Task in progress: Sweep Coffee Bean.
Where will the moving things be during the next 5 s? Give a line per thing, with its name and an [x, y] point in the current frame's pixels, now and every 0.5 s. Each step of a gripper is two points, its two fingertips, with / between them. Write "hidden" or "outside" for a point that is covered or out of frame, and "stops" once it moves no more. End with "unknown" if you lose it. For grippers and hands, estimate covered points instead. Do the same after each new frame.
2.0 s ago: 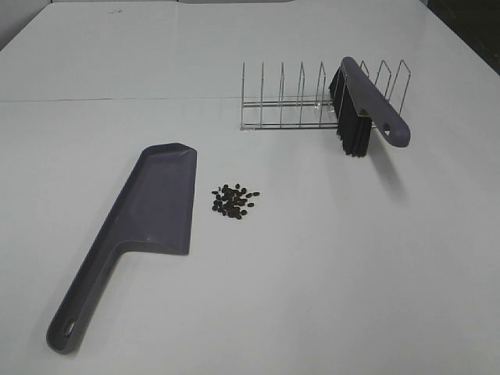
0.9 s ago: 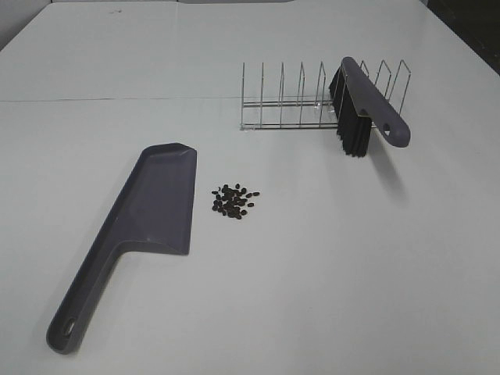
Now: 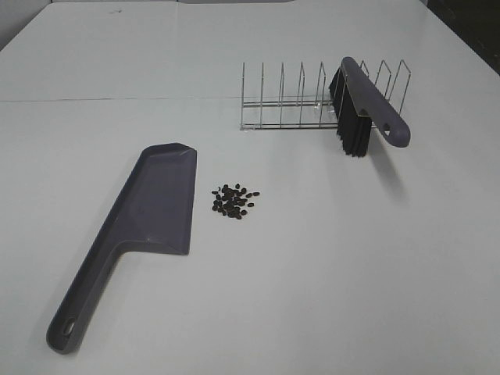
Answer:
left gripper: outside outside outside outside outside outside outside [12, 252]/[75, 260] [46, 259]/[125, 266] [74, 267]/[126, 273] [87, 262]/[116, 267]

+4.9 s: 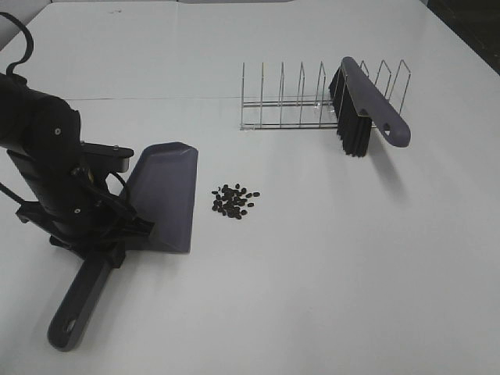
grey-purple dustpan: [134, 227] [126, 234] [116, 236] [111, 238] [111, 241] [110, 243] [109, 242] [111, 242] [112, 242] [113, 242] [116, 238]
grey-purple brush with black bristles: [365, 109] [365, 109] [365, 109] [365, 109] [365, 109] [365, 109] [365, 109] [365, 108] [367, 106] [375, 100] [405, 93]
left gripper: [88, 261]/[118, 266] [77, 266]/[107, 273] [65, 267]/[96, 275] [60, 269]/[92, 276] [61, 273]/[93, 280] [61, 276]/[94, 282] [62, 276]/[95, 282] [64, 277]/[97, 283] [64, 277]/[98, 283] [66, 276]/[99, 282] [68, 271]/[102, 277]
right gripper: outside outside outside outside outside [363, 87]/[430, 87] [343, 103]/[399, 101] [340, 112]/[387, 108] [349, 112]/[381, 108] [361, 108]/[387, 105] [385, 103]/[416, 100]

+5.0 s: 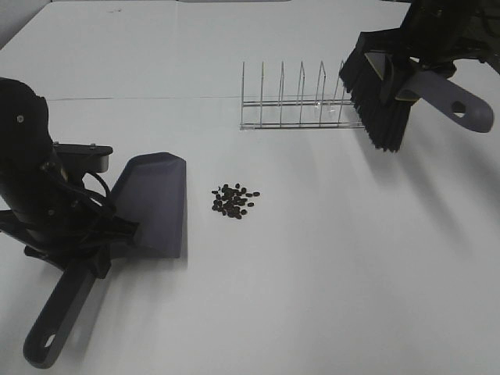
grey-purple dustpan: [116, 238] [120, 232] [140, 229] [137, 227] [137, 225] stops
grey-purple brush with black bristles: [405, 93] [435, 124] [423, 144] [402, 168] [338, 198] [256, 204] [209, 161] [219, 139] [301, 154] [389, 167] [414, 176]
pile of coffee beans: [233, 202] [233, 202] [233, 202] [233, 202] [232, 202] [213, 202] [165, 201] [146, 200] [146, 200] [146, 200] [142, 201]
left gripper: [68, 271]/[102, 277] [71, 262]/[102, 269] [91, 259]/[120, 267] [88, 257]/[117, 265] [86, 256]/[116, 264] [86, 255]/[115, 262] stops
right gripper: [385, 103]/[416, 100] [423, 141]/[461, 136] [407, 159]/[444, 155] [384, 180]/[416, 175] [318, 204]/[347, 200] [234, 206]/[262, 204] [192, 167]/[222, 166] [204, 148]/[235, 145] [282, 164]/[313, 159] [368, 177]/[401, 172] [394, 187]/[425, 181]

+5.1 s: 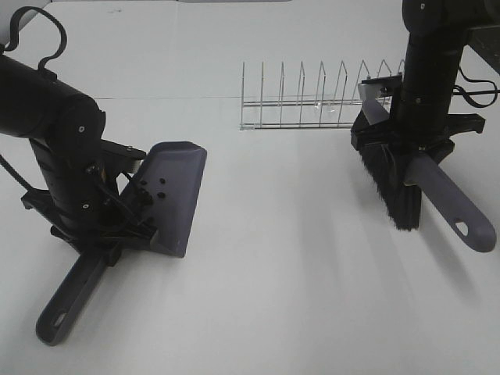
grey-purple dustpan: [133, 226] [132, 227] [131, 227] [131, 228] [131, 229] [134, 227] [149, 216] [160, 207] stops
grey-purple brush with black bristles: [415, 177] [389, 148] [370, 127] [369, 121] [369, 116] [368, 111] stops
pile of coffee beans: [141, 202] [141, 202] [139, 203] [138, 205] [138, 206] [139, 206] [149, 200] [157, 196] stops
left gripper: [83, 258]/[112, 266] [82, 259]/[111, 267] [81, 261]/[109, 269] [81, 262]/[110, 270] [81, 264]/[111, 271] [83, 262]/[116, 269] [94, 246]/[140, 255] [95, 230]/[156, 241] [40, 170]/[106, 180] outside outside
right gripper: [395, 188]/[426, 183] [372, 158]/[400, 154] [355, 136]/[380, 133] [350, 120]/[384, 121] [346, 104]/[388, 108] [351, 98]/[402, 106] [394, 132]/[456, 144] [440, 156]/[498, 171] [498, 148]/[498, 164] outside outside

